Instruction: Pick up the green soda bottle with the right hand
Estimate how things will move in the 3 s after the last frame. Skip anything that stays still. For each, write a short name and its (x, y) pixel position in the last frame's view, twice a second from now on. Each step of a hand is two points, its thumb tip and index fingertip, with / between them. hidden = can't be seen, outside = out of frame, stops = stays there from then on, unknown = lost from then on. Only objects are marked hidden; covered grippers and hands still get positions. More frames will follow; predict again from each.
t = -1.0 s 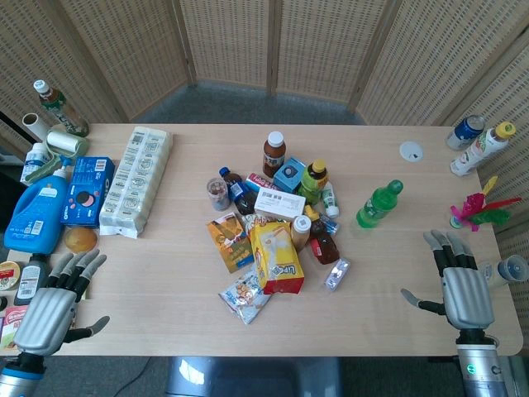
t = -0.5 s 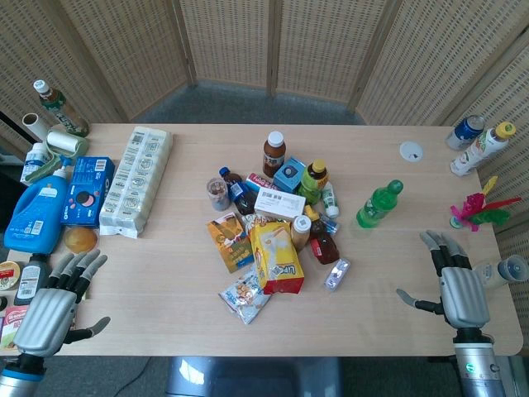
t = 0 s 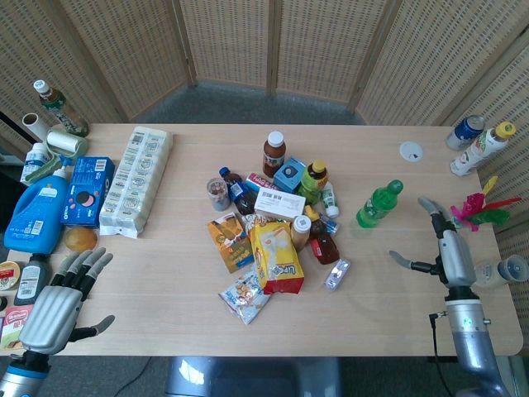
green soda bottle: (379, 204) (379, 204) (378, 204) (376, 204) (377, 205) (395, 202) (416, 198)
left robot hand: (113, 317)/(112, 255) (117, 316)/(115, 254) (114, 316)/(112, 254) (109, 317)/(106, 255) (107, 319)/(103, 257) (114, 323)/(111, 261) (112, 328)/(108, 265)
right robot hand: (390, 252)/(420, 199) (383, 229)/(409, 184) (369, 222)/(391, 179) (361, 213)/(382, 178) (363, 205)/(379, 185) (376, 204)/(391, 185) (392, 201)/(407, 179)

